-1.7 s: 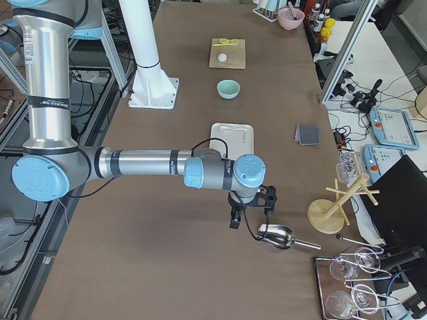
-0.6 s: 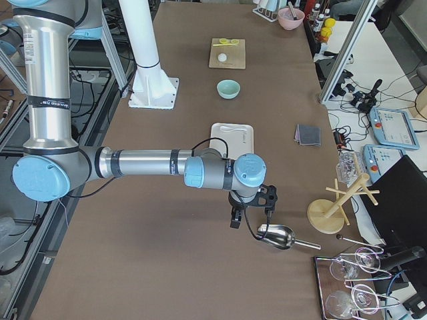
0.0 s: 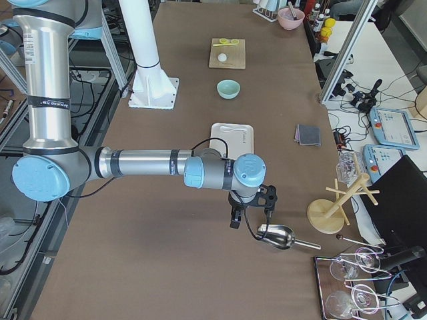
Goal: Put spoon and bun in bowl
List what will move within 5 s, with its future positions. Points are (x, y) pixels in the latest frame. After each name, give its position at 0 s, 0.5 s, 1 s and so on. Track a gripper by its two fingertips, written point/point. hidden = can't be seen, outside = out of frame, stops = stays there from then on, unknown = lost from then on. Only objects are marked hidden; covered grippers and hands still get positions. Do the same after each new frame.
right gripper: (234, 229)/(235, 225) (234, 229)/(235, 225) (234, 228)/(235, 224) (236, 224)/(237, 220) (239, 217)/(240, 213) (249, 197)/(249, 194) (252, 179)/(252, 176) (248, 161)/(248, 158) (245, 144)/(245, 141) (243, 137)/(243, 134) (241, 136)/(241, 132)

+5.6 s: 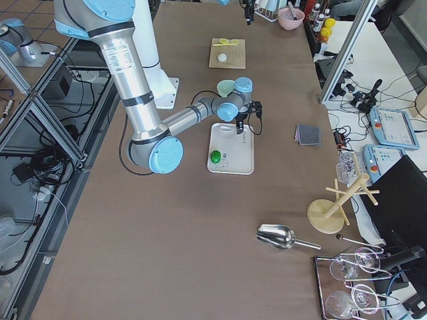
white spoon: (232, 129) (232, 128) (234, 123) (237, 114) (241, 104) (241, 96) (239, 91) (238, 88) (236, 86) (234, 86) (232, 87)
right gripper: (240, 134)/(240, 131) (239, 131)/(239, 129) (241, 125)/(241, 123) (244, 116)/(244, 114) (247, 107)/(247, 105) (247, 98)/(247, 96) (245, 94)/(245, 92) (243, 91)/(243, 89) (241, 89)/(241, 87) (239, 89)/(239, 87) (236, 89)/(236, 87)
left gripper: (248, 25)/(250, 23) (249, 25)/(251, 23) (246, 30)/(248, 28) (240, 39)/(244, 35) (235, 47)/(239, 43) (226, 52)/(232, 48) (224, 54)/(228, 50) (223, 55)/(225, 51) (223, 54)/(224, 51) (226, 48)/(227, 46) (229, 43)/(230, 41)

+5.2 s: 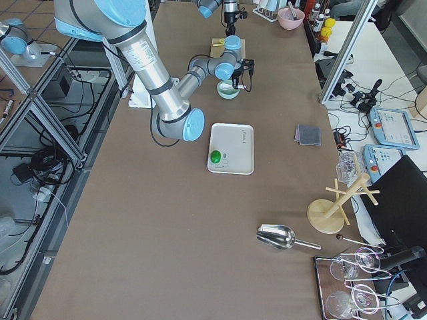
white bun: hidden hidden hidden hidden (233, 72) (232, 80) (228, 84) (225, 87) stops
right gripper: (236, 89)/(236, 87) (235, 91)/(235, 88) (241, 99)/(242, 96) (249, 108)/(250, 105) (255, 117)/(256, 114) (258, 127)/(259, 123) (262, 137)/(264, 134) (262, 156)/(265, 152) (256, 188)/(259, 185) (248, 212)/(253, 209) (242, 223)/(247, 220)
left gripper: (230, 41)/(232, 39) (231, 41)/(233, 39) (232, 51)/(233, 48) (232, 61)/(234, 59) (233, 72)/(235, 69) (235, 76)/(238, 73) (240, 69)/(243, 66) (244, 65)/(246, 62) outside outside outside

